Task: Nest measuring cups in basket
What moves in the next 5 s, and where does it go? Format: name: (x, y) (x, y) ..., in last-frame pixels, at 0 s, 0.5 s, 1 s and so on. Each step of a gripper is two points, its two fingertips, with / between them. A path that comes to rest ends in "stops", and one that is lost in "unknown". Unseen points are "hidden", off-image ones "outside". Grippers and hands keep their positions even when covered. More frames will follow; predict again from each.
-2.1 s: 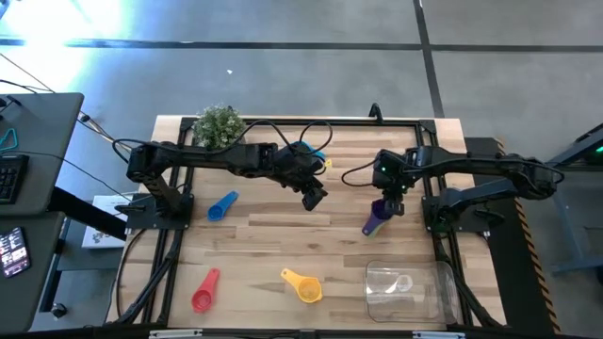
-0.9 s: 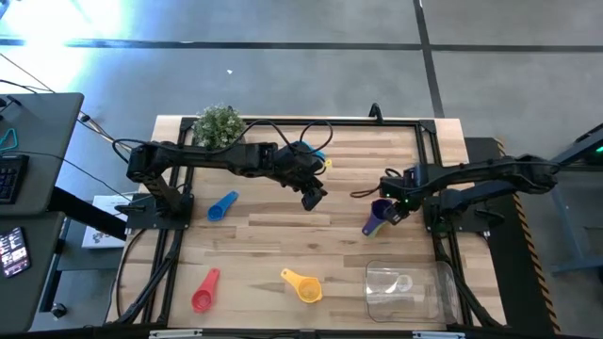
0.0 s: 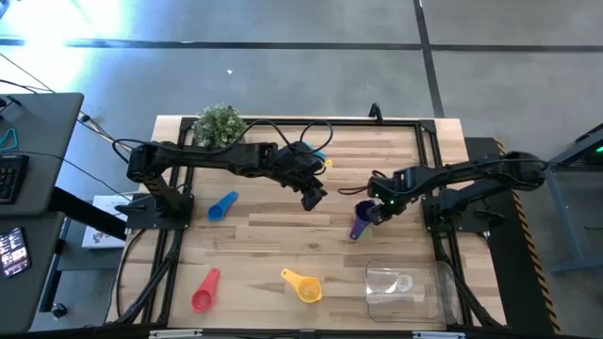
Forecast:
purple measuring cup: (363, 218) (356, 217) (348, 217) (347, 217) (347, 217) (346, 217) (344, 217) (333, 213) stops
robot's left gripper: (323, 186)/(326, 194) (319, 191)/(323, 198) (319, 203)/(322, 211) (325, 210)/(329, 218) (333, 217)/(337, 223) (331, 222)/(336, 228) (323, 225)/(328, 231) (314, 215)/(319, 221) (313, 213)/(318, 219) (309, 212)/(314, 218) (302, 199)/(306, 207)
robot's right gripper: (382, 218)/(386, 215) (373, 215)/(378, 212) (364, 215)/(368, 213) (362, 217)/(367, 215) (362, 220)/(367, 218) (362, 222)/(367, 220) (357, 222)/(362, 220) (344, 220)/(349, 218) (341, 219)/(346, 217) (341, 223)/(346, 221) (326, 224)/(329, 221)

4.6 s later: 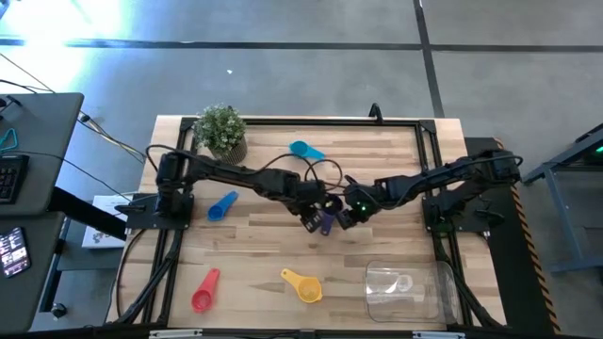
robot's left gripper: (307, 210)/(313, 217) (295, 194)/(299, 203) (262, 201)/(264, 211) (244, 228)/(245, 240) (234, 238)/(234, 250) (234, 239)/(235, 250) (235, 236)/(236, 247) stops
robot's right gripper: (341, 224)/(346, 222) (321, 222)/(324, 219) (308, 221)/(310, 216) (293, 246)/(295, 241) (294, 277)/(298, 273) (299, 276)/(302, 270) (314, 276)/(319, 270) (316, 283)/(321, 278) (317, 285)/(323, 279) (319, 285)/(322, 282) (318, 282)/(318, 282)

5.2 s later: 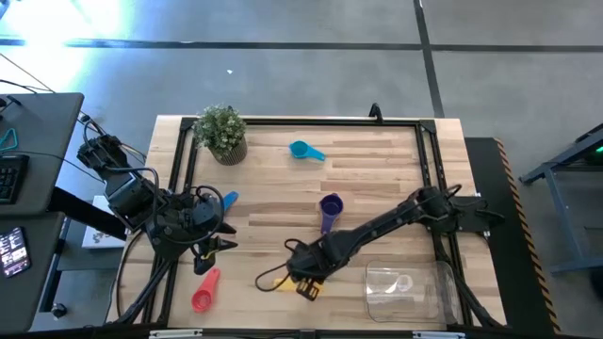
yellow measuring cup: (301, 284) (310, 251) (318, 223) (319, 210) (319, 204) (319, 200) (317, 200) (331, 202) (343, 205) (337, 209) (333, 211)
robot's left gripper: (236, 233)/(237, 245) (239, 225)/(241, 237) (244, 216)/(247, 227) (248, 203)/(252, 213) (250, 195)/(255, 204) (250, 193)/(255, 203) (251, 189)/(256, 198) (251, 189)/(256, 198) (252, 184)/(258, 192) (253, 179)/(259, 187) (253, 179)/(259, 187)
robot's right gripper: (314, 274)/(314, 273) (318, 236)/(318, 236) (320, 206)/(320, 206) (320, 196)/(319, 196) (320, 189)/(320, 189) (319, 187)/(319, 187) (319, 189)/(319, 189) (348, 193)/(348, 193) (342, 191)/(342, 191) (333, 195)/(333, 195) (327, 195)/(327, 195)

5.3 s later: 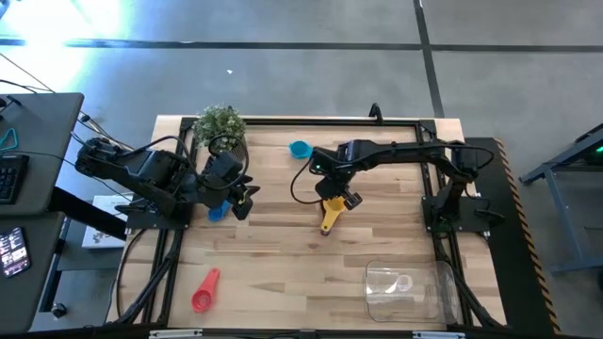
robot's left gripper: (253, 179)/(259, 187) (253, 180)/(259, 187) (253, 180)/(259, 188) (253, 180)/(259, 188) (253, 179)/(259, 187) (253, 179)/(259, 188) (253, 180)/(259, 188) (253, 177)/(260, 185) (254, 165)/(262, 169) (265, 129)/(273, 130) (289, 100)/(297, 101)
robot's right gripper: (329, 195)/(329, 195) (329, 194)/(329, 194) (330, 199)/(327, 196) (337, 197)/(334, 191) (340, 224)/(339, 218) (334, 231)/(335, 225) (334, 230)/(335, 224) (338, 229)/(339, 223) (341, 190)/(343, 183) (356, 149)/(360, 143) (362, 137)/(365, 132)

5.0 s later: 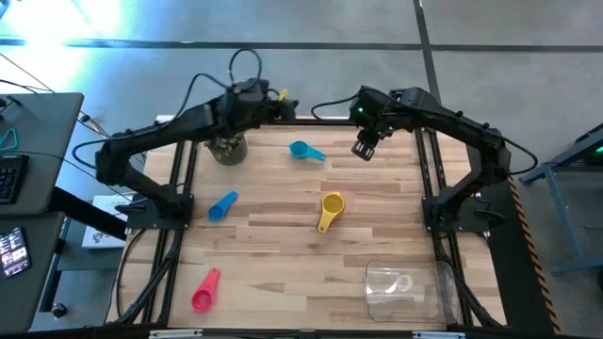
teal measuring cup: (305, 151) (305, 151) (305, 151) (305, 151) (305, 151) (305, 151) (305, 150) (309, 159) (315, 180) (322, 200) (331, 203)
robot's left gripper: (289, 100)/(297, 101) (306, 120)/(313, 124) (309, 130)/(314, 137) (301, 143)/(304, 151) (299, 149)/(302, 157) (298, 153)/(300, 161) (299, 156)/(299, 158) (300, 163)/(300, 164) (308, 174)/(308, 175) (315, 197)/(315, 197) (325, 199)/(325, 199)
robot's right gripper: (362, 137)/(365, 132) (362, 137)/(366, 131) (362, 137)/(366, 131) (360, 136)/(364, 130) (358, 135)/(362, 129) (358, 135)/(362, 129) (358, 135)/(362, 129) (358, 135)/(361, 129) (359, 121)/(364, 117) (359, 111)/(365, 109) (356, 116)/(362, 114)

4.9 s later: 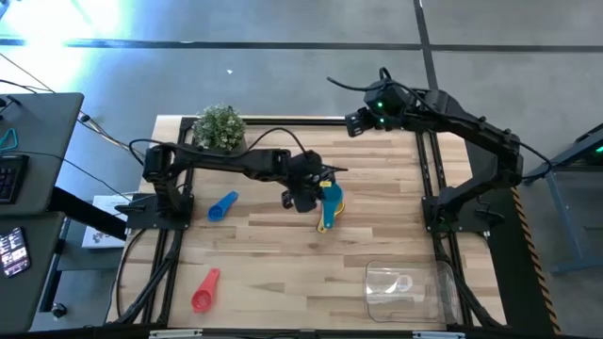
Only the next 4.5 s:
robot's left gripper: (325, 198)/(324, 198) (324, 203)/(324, 203) (325, 204)/(324, 204) (326, 203)/(325, 204) (326, 203)/(324, 204) (327, 201)/(325, 202) (327, 201)/(325, 202) (327, 190)/(323, 193) (312, 184)/(309, 189) (275, 179)/(276, 185)

